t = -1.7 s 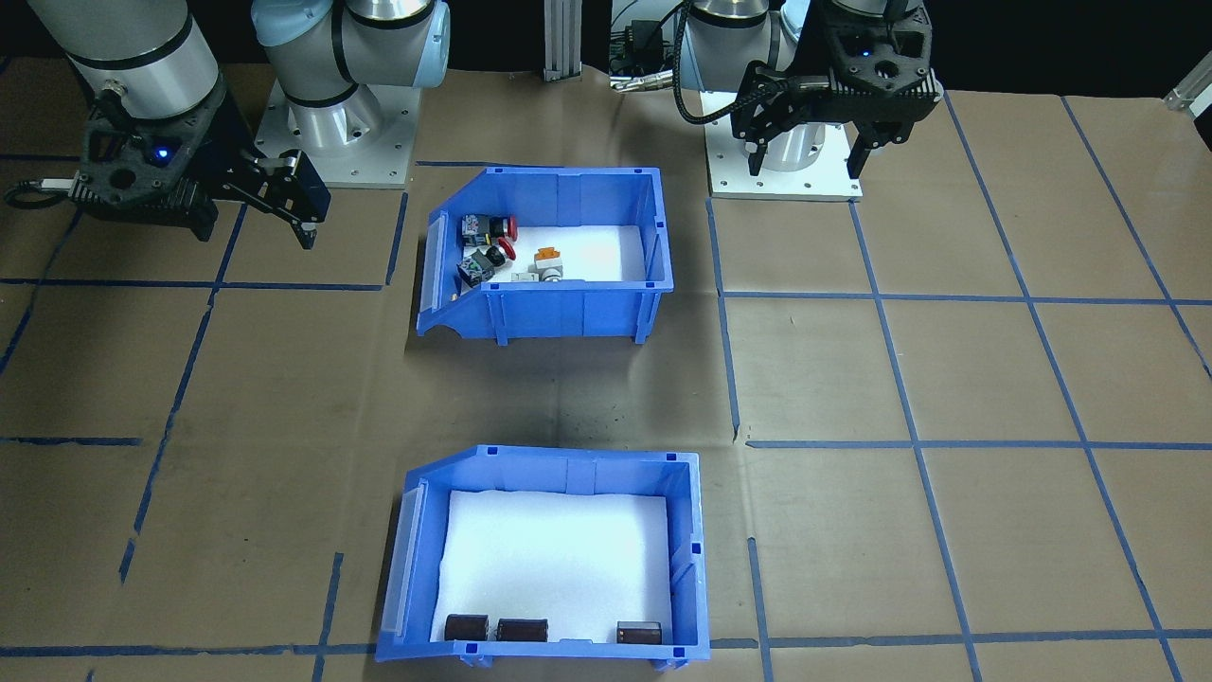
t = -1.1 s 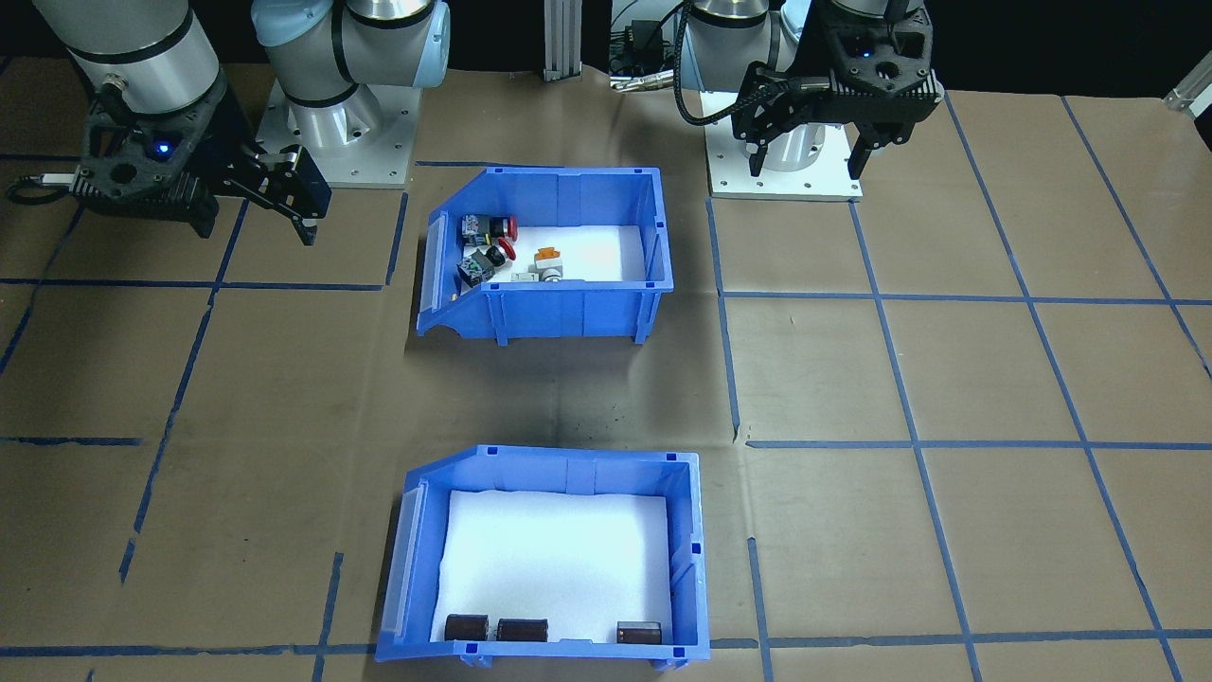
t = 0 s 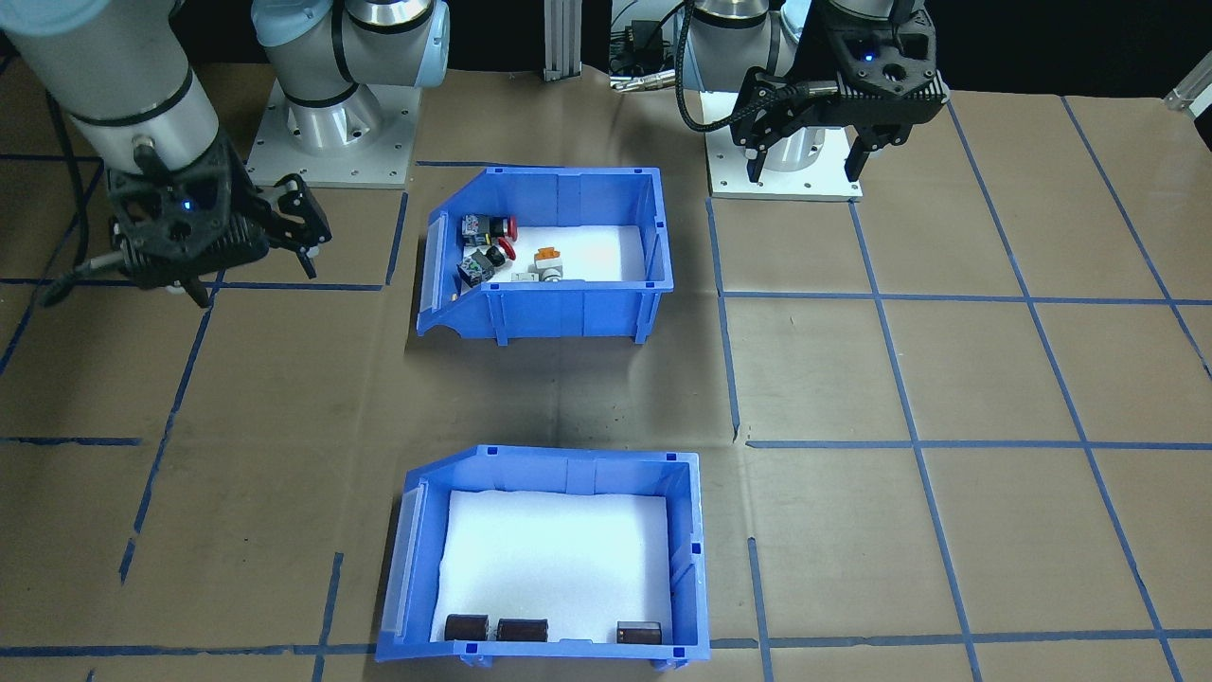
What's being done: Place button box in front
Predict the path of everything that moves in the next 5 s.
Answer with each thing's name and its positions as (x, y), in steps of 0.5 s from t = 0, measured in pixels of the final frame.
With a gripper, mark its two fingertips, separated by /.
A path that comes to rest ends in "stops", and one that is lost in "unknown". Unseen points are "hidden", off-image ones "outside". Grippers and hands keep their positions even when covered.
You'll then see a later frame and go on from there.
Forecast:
blue bin with black cylinders: (545, 555) (545, 555) (545, 555) (545, 555) (545, 555) (545, 555) (545, 555) (545, 554) (509, 560) (389, 582) (202, 558)
robot's left gripper: (847, 176)/(757, 176) (846, 177)/(757, 182) (832, 161)/(756, 183) (805, 150)/(742, 180) (727, 128)/(700, 172) (637, 124)/(627, 169) (582, 137)/(573, 181) (583, 139)/(580, 184) (584, 148)/(581, 193) (571, 191)/(571, 191) (568, 192)/(568, 192)
robot's right gripper: (308, 273)/(209, 299) (349, 336)/(258, 390) (450, 357)/(389, 433) (488, 370)/(441, 451) (560, 375)/(537, 454) (591, 399)/(583, 474) (601, 428)/(597, 471) (583, 458)/(582, 466) (570, 472)/(569, 478) (452, 486)/(450, 493) (246, 463)/(244, 471)

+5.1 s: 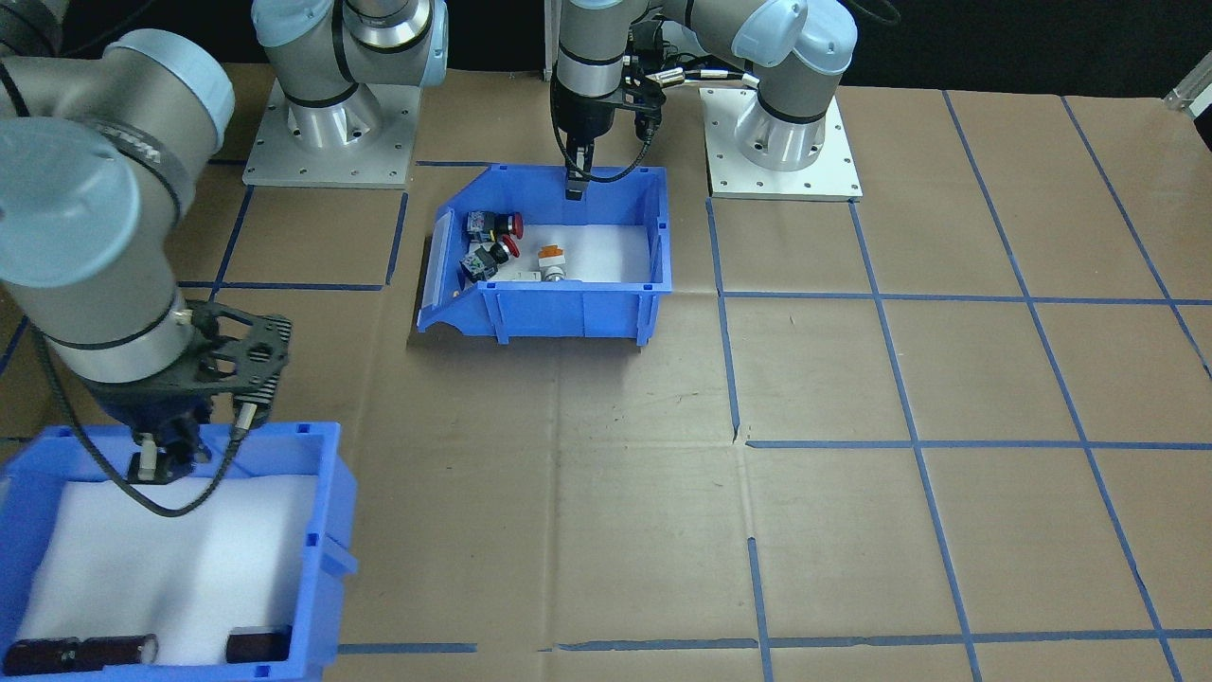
blue bin with push buttons: (547, 254) (586, 327) (600, 424) (570, 530) (557, 536) (543, 541) (532, 546) stops
blue bin with black cylinders: (167, 553) (148, 461) (139, 396) (150, 376) (174, 350) (197, 324) (233, 301) (308, 291) (384, 282) (435, 279) (459, 283)
robot's left gripper: (573, 196)/(573, 196) (608, 242)/(608, 242) (615, 342)/(615, 342) (580, 453)/(580, 453) (562, 479)/(562, 479) (551, 460)/(551, 479) (548, 411)/(548, 478) (585, 324)/(571, 393) (749, 203)/(685, 246) (876, 186)/(779, 182) (869, 171)/(773, 154)
robot's right gripper: (211, 451)/(209, 459) (143, 359)/(141, 366) (169, 304)/(167, 309) (171, 297)/(169, 303) (174, 294)/(171, 300) (211, 253)/(209, 259) (261, 226)/(259, 232) (328, 216)/(326, 222) (407, 203)/(406, 209) (482, 206)/(482, 211) (510, 209)/(510, 215)

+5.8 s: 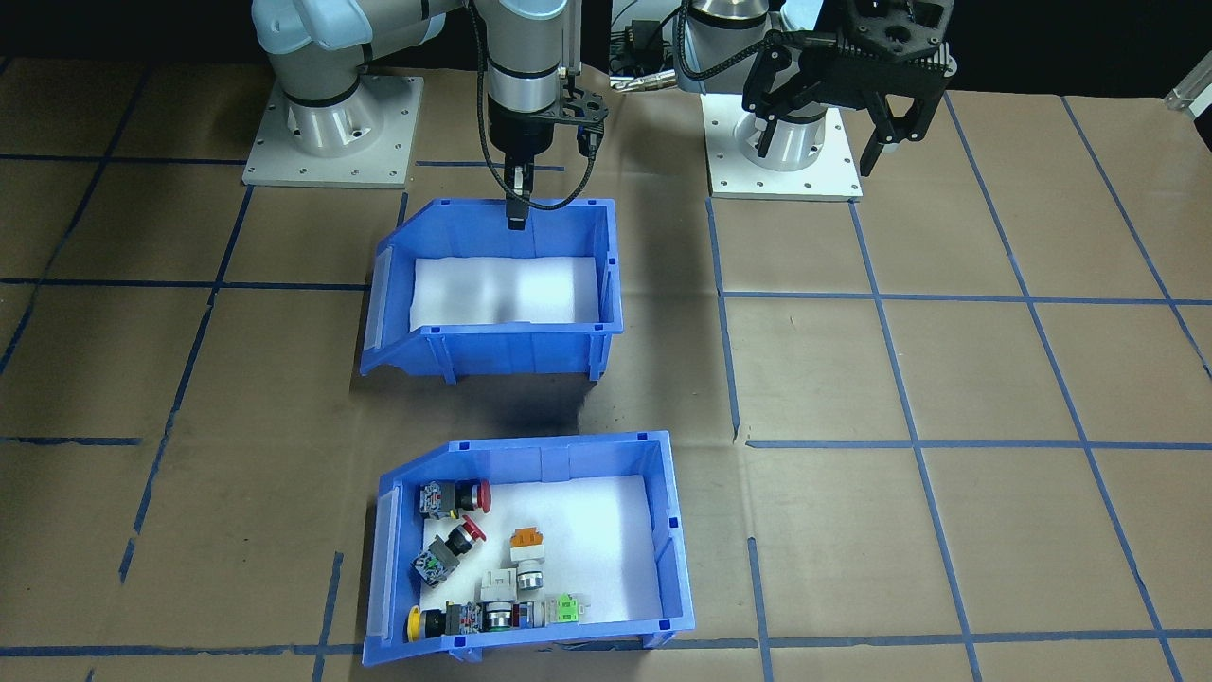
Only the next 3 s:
robot's right gripper: (521, 187)/(517, 233) (523, 163)/(519, 213) (465, 177)/(434, 231) (382, 224)/(302, 265) (321, 238)/(219, 247) (313, 226)/(216, 217) (313, 228)/(217, 219)

